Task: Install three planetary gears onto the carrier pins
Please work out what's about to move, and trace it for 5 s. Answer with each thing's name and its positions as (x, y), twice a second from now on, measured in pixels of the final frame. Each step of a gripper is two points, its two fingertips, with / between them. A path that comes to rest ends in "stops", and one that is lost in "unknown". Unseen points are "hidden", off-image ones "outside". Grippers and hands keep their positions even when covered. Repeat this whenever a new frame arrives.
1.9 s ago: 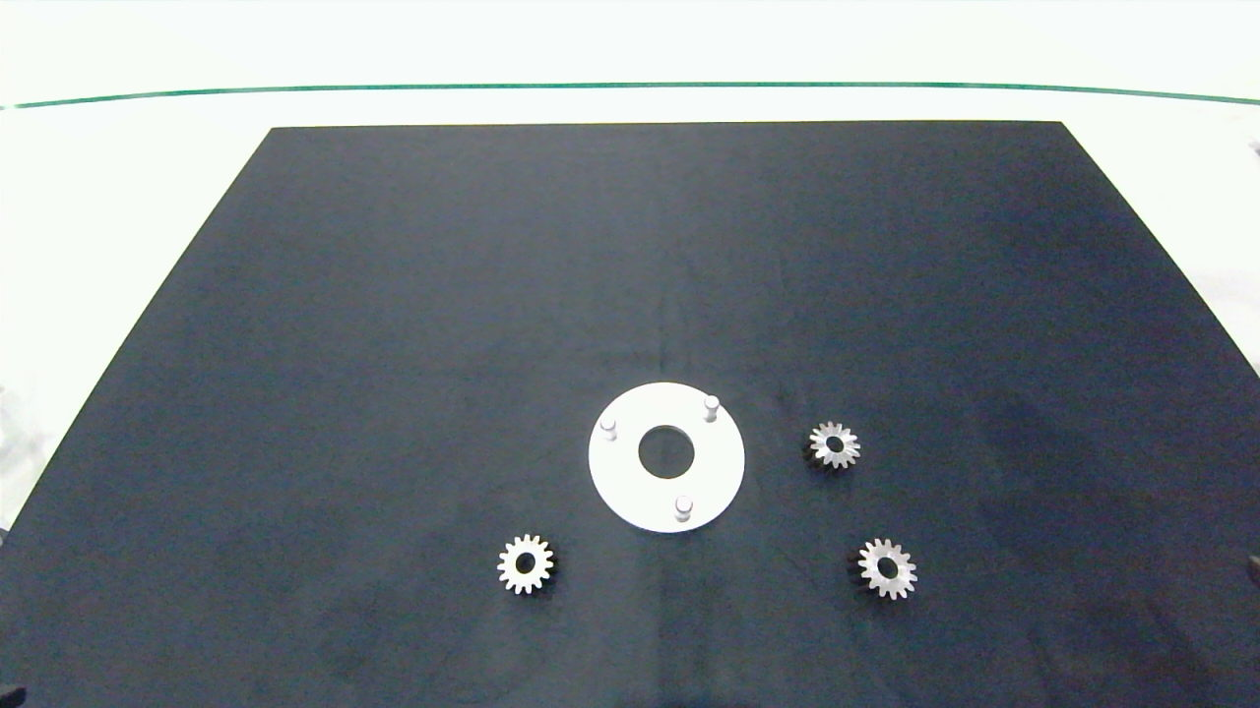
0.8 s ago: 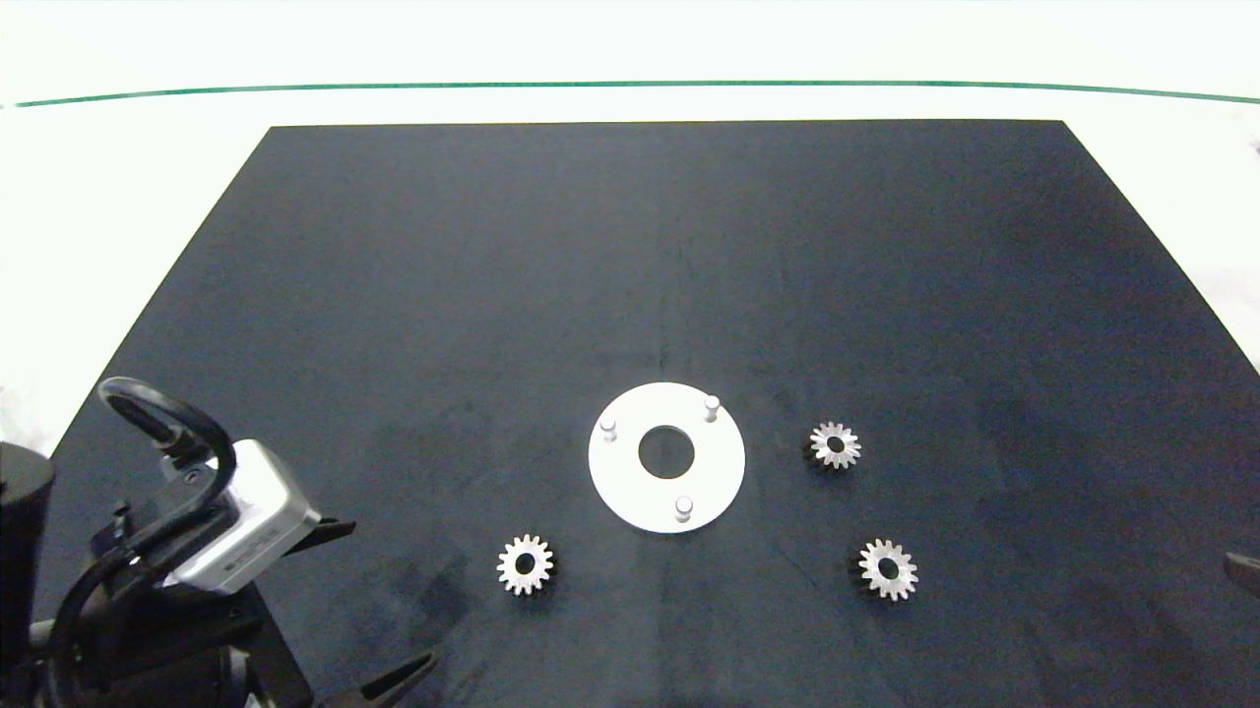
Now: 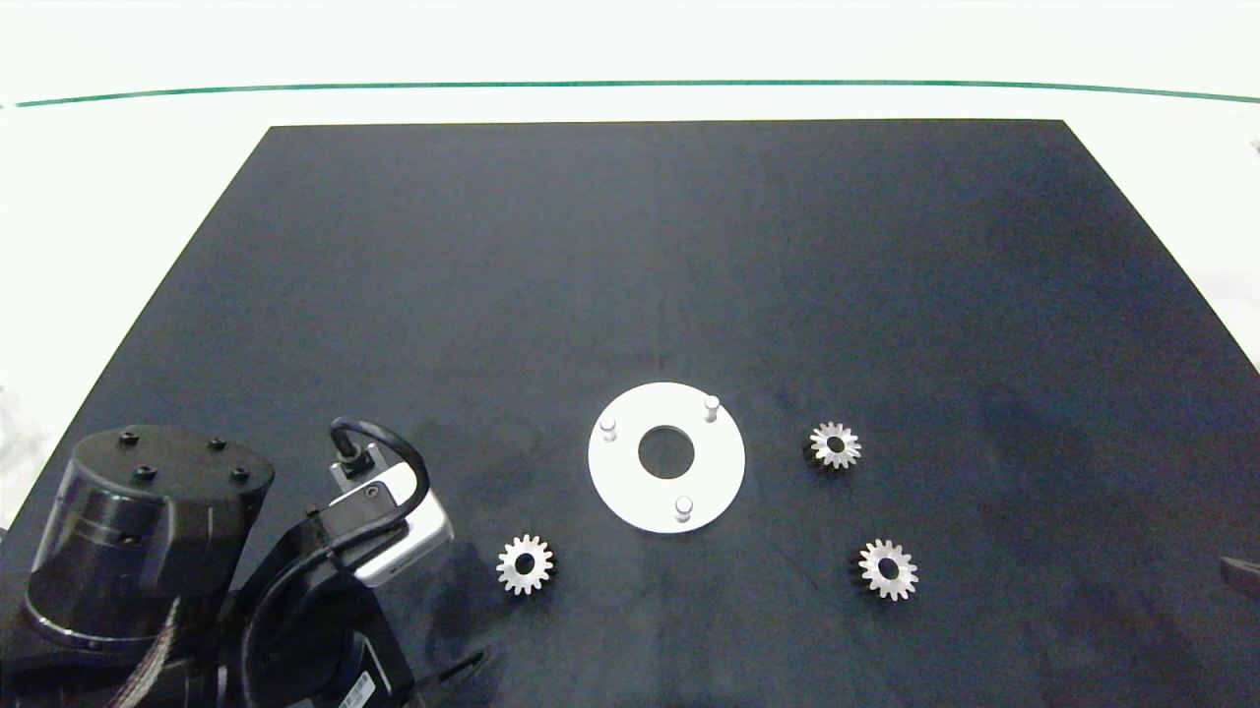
robot's left gripper: (408, 526)/(476, 643) (432, 524)/(499, 635) (465, 511)/(534, 618) (488, 505)/(556, 608) (491, 511)/(555, 609) (499, 519)/(552, 600) (503, 529)/(546, 595) (510, 537)/(542, 587) (515, 545)/(537, 579) (518, 555)/(533, 578) (525, 540)/(540, 564)
robot's right gripper: (1238, 561)/outside (1236, 564)/outside (1226, 568)/outside (1224, 569)/outside (1223, 569)/outside (1219, 573)/outside stops

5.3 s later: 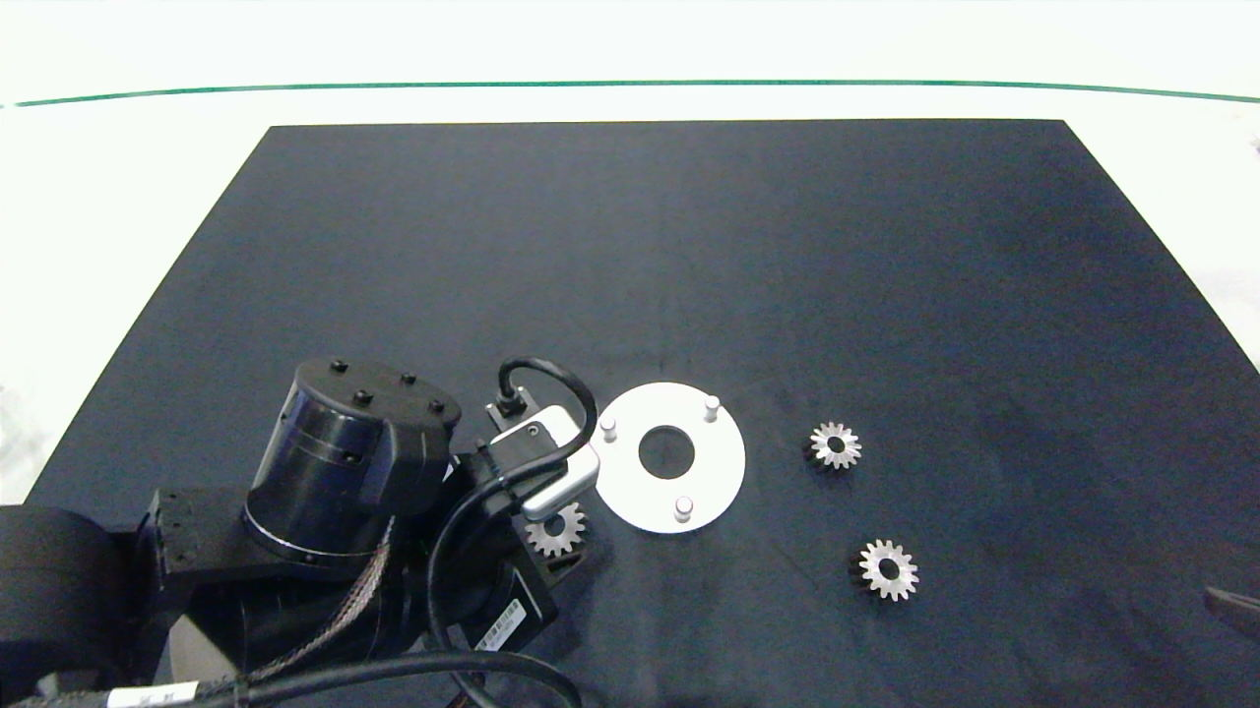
small silver gear: (555, 529) (598, 522) (649, 516) (700, 516) (709, 512) (697, 504) (694, 504) (694, 502) (687, 494) stops
robot's left gripper: (549, 512)/(565, 537) (586, 505)/(602, 531) (631, 502)/(647, 529) (685, 500)/(703, 527) (697, 493)/(713, 519) (677, 483)/(693, 508) (680, 486)/(695, 512) (682, 484)/(698, 508) (670, 475)/(685, 499) (665, 474)/(680, 498) (658, 485)/(673, 510)
robot's right gripper: (1222, 591)/outside (1248, 597)/outside (1255, 604)/outside outside outside outside outside outside outside outside outside

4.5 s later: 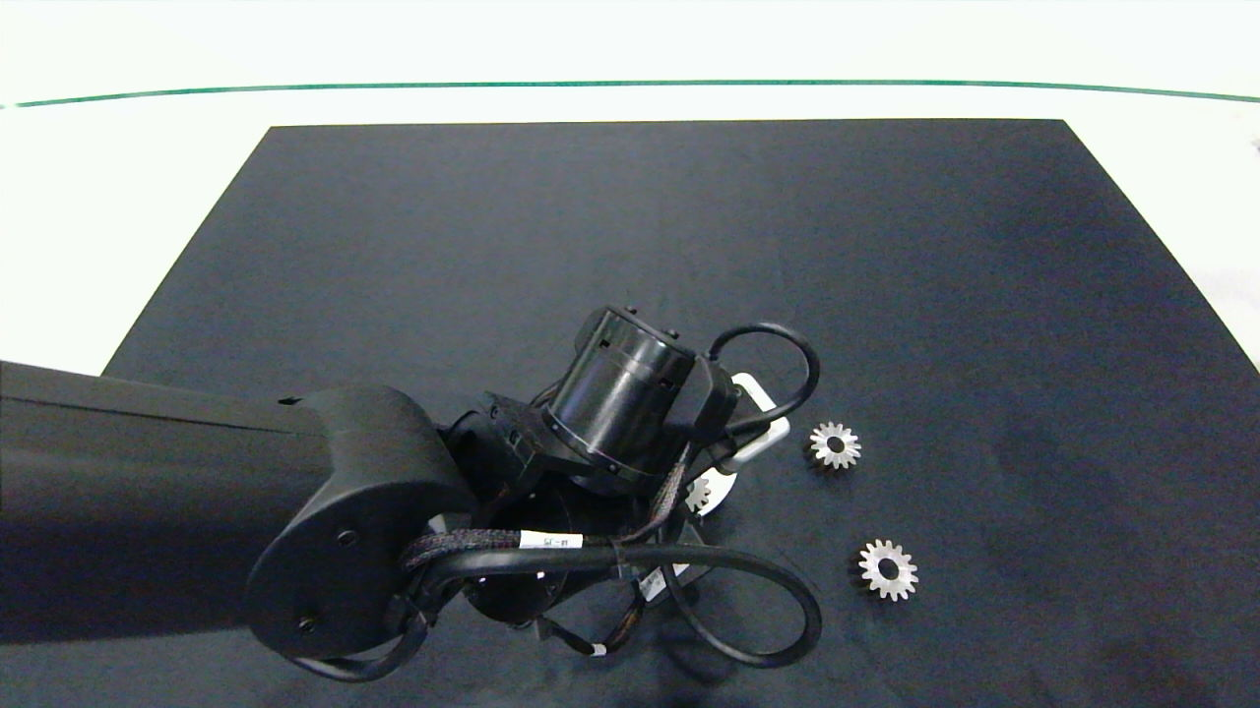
robot's left gripper: (664, 474)/(680, 498) (658, 485)/(673, 510) (669, 474)/(684, 498) (663, 487)/(678, 512) (664, 474)/(679, 498) (661, 474)/(675, 497) (635, 439)/(699, 544) (634, 415)/(704, 518) (543, 355)/(639, 449) (408, 321)/(533, 397) (309, 310)/(449, 377)
robot's right gripper: outside outside outside outside outside outside outside outside outside (1200, 633)/outside (1088, 597)/(1178, 525)

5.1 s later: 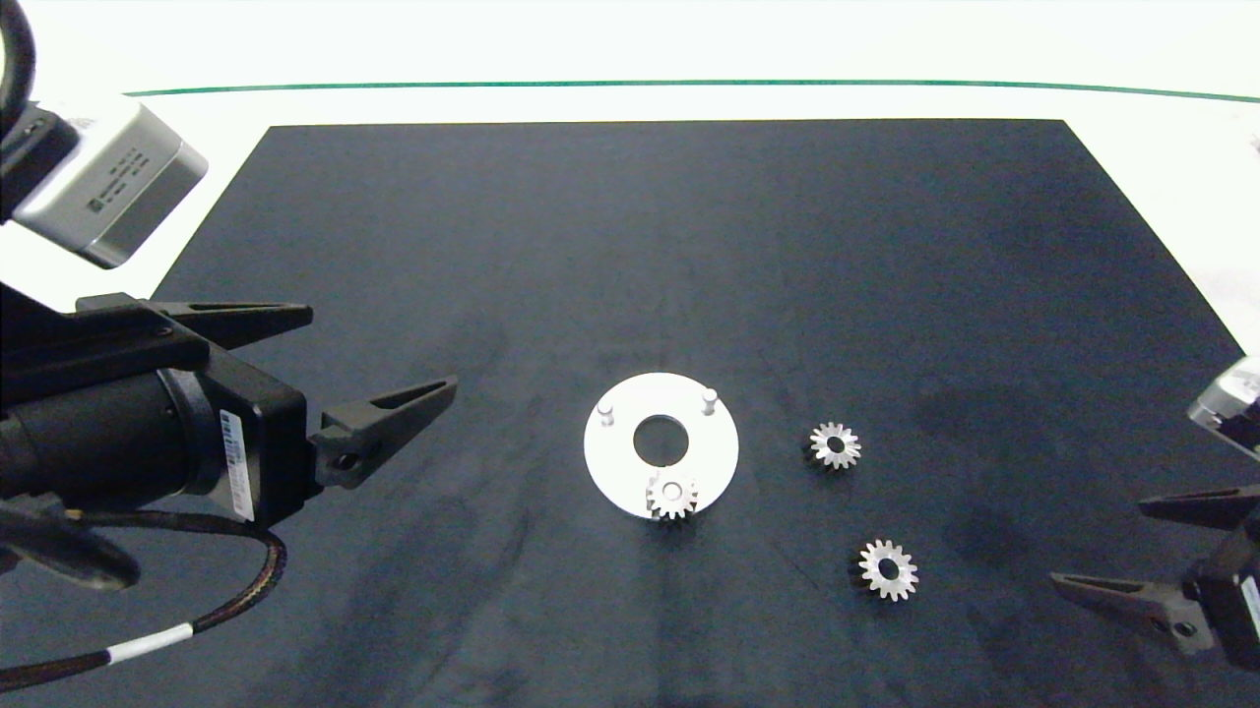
robot's left gripper: (302, 313)/(443, 378) (280, 348)/(420, 414) (255, 367)/(396, 434) (231, 390)/(372, 455) (222, 395)/(364, 459) (220, 397)/(362, 462) (219, 403)/(360, 467) (215, 405)/(356, 471) (210, 412)/(351, 478) (208, 420)/(349, 487) (207, 427)/(347, 494)
robot's right gripper: (1058, 573)/(1145, 501) (968, 589)/(1040, 503) (900, 526)/(976, 449) (826, 484)/(905, 425) (800, 468)/(879, 412) (798, 464)/(874, 412) (802, 462)/(864, 418) (805, 455)/(855, 419) (810, 456)/(847, 428) (818, 450)/(844, 431) (826, 446)/(840, 436)

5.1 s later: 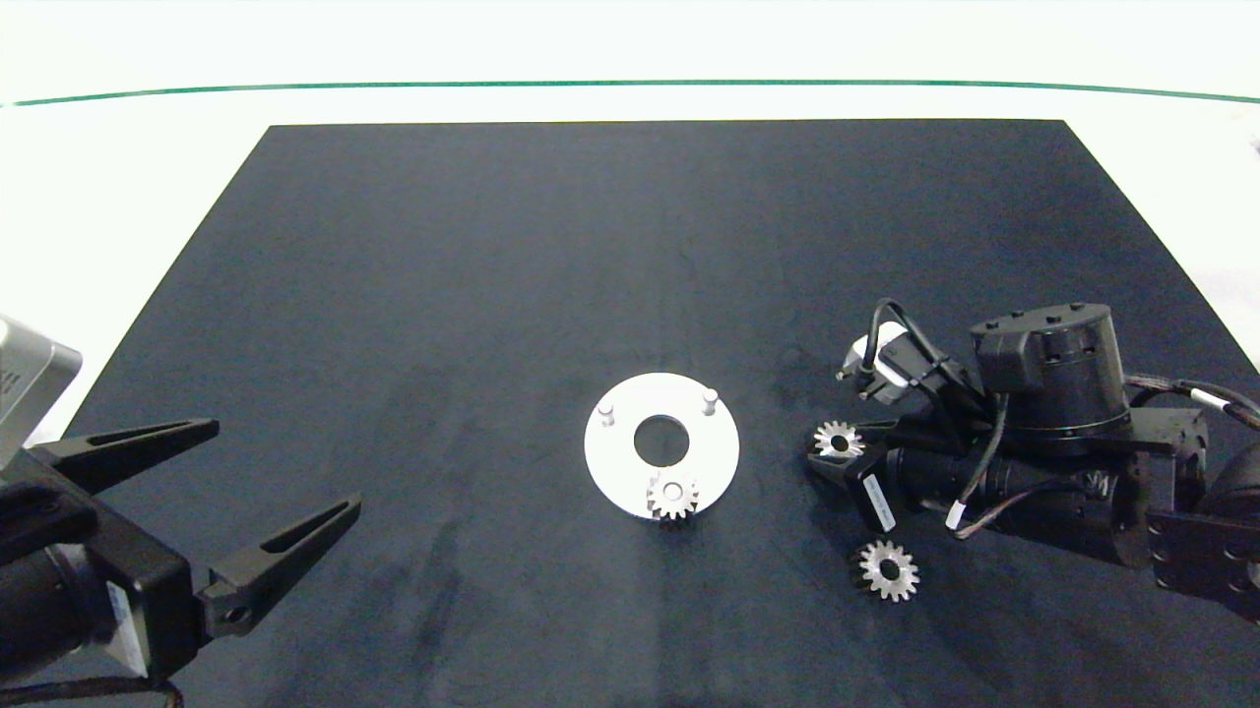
small silver gear: (837, 444) (835, 404) (757, 363) (666, 382) (637, 363) (622, 376) (612, 389) (610, 389) (608, 390) (607, 397) (616, 409)
robot's left gripper: (207, 427)/(347, 494) (177, 424)/(322, 491) (71, 409)/(227, 473) (11, 413)/(169, 480) (6, 416)/(163, 482) (4, 416)/(161, 482) (2, 417)/(159, 483) (10, 426)/(167, 492) (13, 437)/(169, 505) stops
robot's right gripper: (827, 446)/(839, 436) (822, 407)/(833, 399) (748, 361)/(760, 352) (652, 383)/(663, 374) (626, 363)/(637, 354) (602, 383)/(613, 373) (601, 393)/(612, 382) (600, 399)/(611, 389) (598, 388)/(608, 378) (596, 400)/(606, 390) (605, 412)/(616, 401)

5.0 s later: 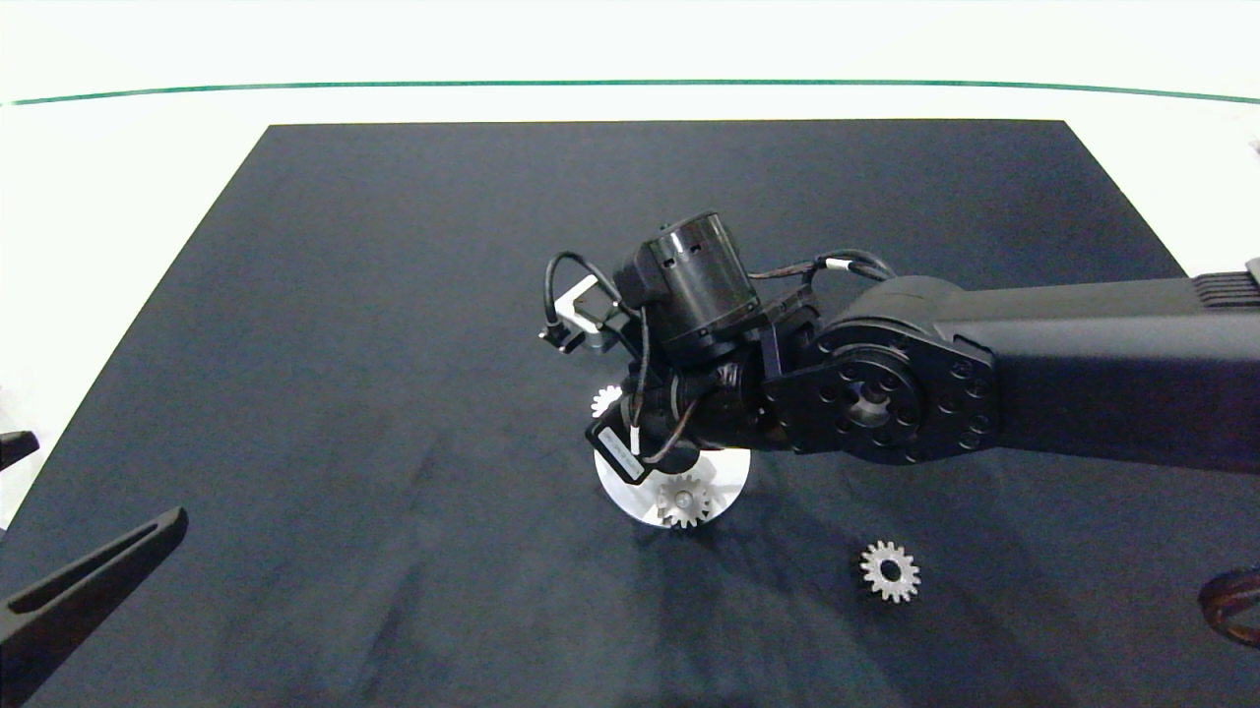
robot's left gripper: (16, 443)/(171, 512) (23, 451)/(178, 521) (26, 458)/(182, 525) (25, 462)/(183, 525) (19, 463)/(179, 524) (16, 467)/(175, 529) (19, 476)/(178, 539) stops
robot's right gripper: (605, 412)/(616, 401) (577, 445)/(652, 369) (605, 463)/(685, 380) (746, 560)/(822, 452) (857, 613)/(935, 498) (866, 609)/(954, 517) (843, 604)/(934, 525) (844, 591)/(934, 520) (850, 588)/(925, 529) (853, 581)/(914, 536) (853, 574)/(901, 540)

